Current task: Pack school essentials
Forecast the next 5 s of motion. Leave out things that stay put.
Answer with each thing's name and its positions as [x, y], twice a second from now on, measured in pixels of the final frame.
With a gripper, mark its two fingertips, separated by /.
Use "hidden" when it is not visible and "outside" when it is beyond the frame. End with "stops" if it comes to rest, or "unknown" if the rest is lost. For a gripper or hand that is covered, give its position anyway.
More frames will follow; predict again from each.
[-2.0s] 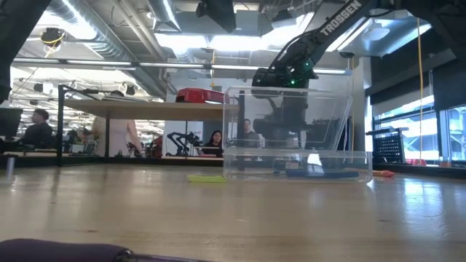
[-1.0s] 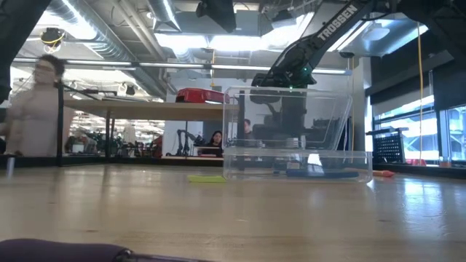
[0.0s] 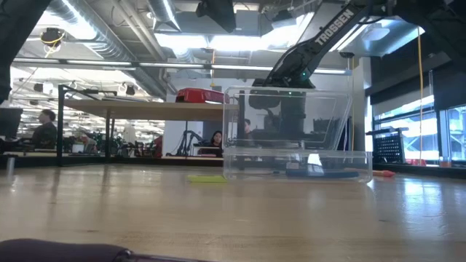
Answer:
yellow and green crayon box: [293, 165] [293, 165] [293, 165] [293, 165] [293, 165] [293, 165] [292, 165] [290, 163] [291, 150] [293, 117] [289, 78]
robot's right gripper: [273, 170]/[303, 170] [275, 170]/[301, 170] [275, 170]/[300, 169] [276, 171]/[300, 169] [277, 171]/[301, 169] [282, 172]/[305, 169] [286, 169]/[308, 164] [283, 168]/[304, 164] [288, 155]/[308, 152] [288, 118]/[307, 118] [288, 79]/[302, 82]

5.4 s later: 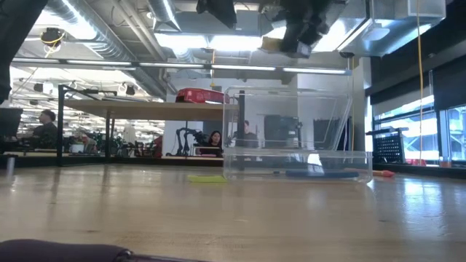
yellow and green crayon box: [286, 47] [287, 9] hidden [312, 15] [315, 41] [320, 85] [320, 114] [318, 130] [316, 138] [304, 122] [304, 122]
clear plastic pencil case: [295, 138] [295, 138] [295, 138] [295, 138] [295, 138] [295, 138] [295, 138] [290, 137] [279, 136] stops
blue pen: [319, 174] [319, 174] [319, 174] [319, 174] [319, 174] [319, 174] [319, 174] [315, 172] [305, 172] stops
robot's left gripper: [233, 24]/[235, 21] outside outside outside outside outside outside outside outside outside outside
robot's right gripper: [284, 51]/[294, 55] [294, 19]/[293, 32] outside outside/[315, 17] [352, 54]/[322, 75] [351, 122]/[327, 124] [338, 129]/[317, 124] [334, 144]/[314, 134] [334, 151]/[313, 140] [314, 136]/[299, 125] [312, 136]/[298, 125]

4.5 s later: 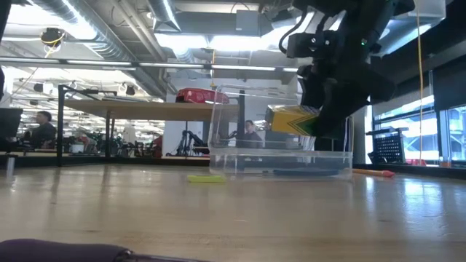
yellow and green crayon box: [304, 122] [304, 122] [301, 121] [301, 121] [301, 121] [302, 122] [296, 120] [296, 122] [299, 151] [300, 154] [305, 160]
robot's right gripper: [314, 136]/[299, 125] [312, 136]/[298, 125] [308, 134]/[296, 123] [308, 134]/[296, 123] [308, 134]/[296, 123] [310, 136]/[297, 123] [305, 134]/[292, 123] [305, 135]/[292, 124] [302, 134]/[285, 120] [316, 136]/[298, 131] [327, 134]/[316, 131]

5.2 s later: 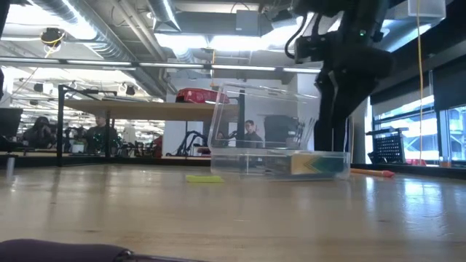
robot's right gripper: [333, 128]/[322, 125] [324, 118]/[297, 119] [326, 147]/[299, 143] [337, 148]/[306, 150] [340, 112]/[307, 125] [325, 27]/[296, 51] outside/[287, 13] outside/[283, 4] outside stops

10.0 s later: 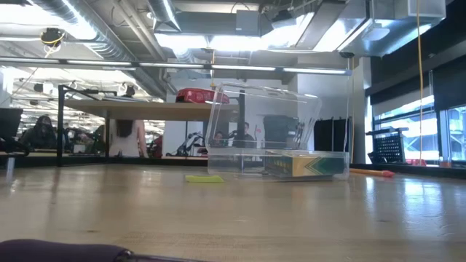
pink eraser: hidden hidden hidden hidden hidden hidden [10, 75] [96, 65] [174, 67] [209, 82] [244, 97]
robot's left gripper: outside outside outside outside outside outside outside [130, 79]/[120, 38] [207, 60]/[217, 30] [252, 55]/[268, 26] [255, 95]/[274, 87]
robot's right gripper: outside outside outside outside outside outside outside outside outside outside/[322, 11] outside/[320, 9]

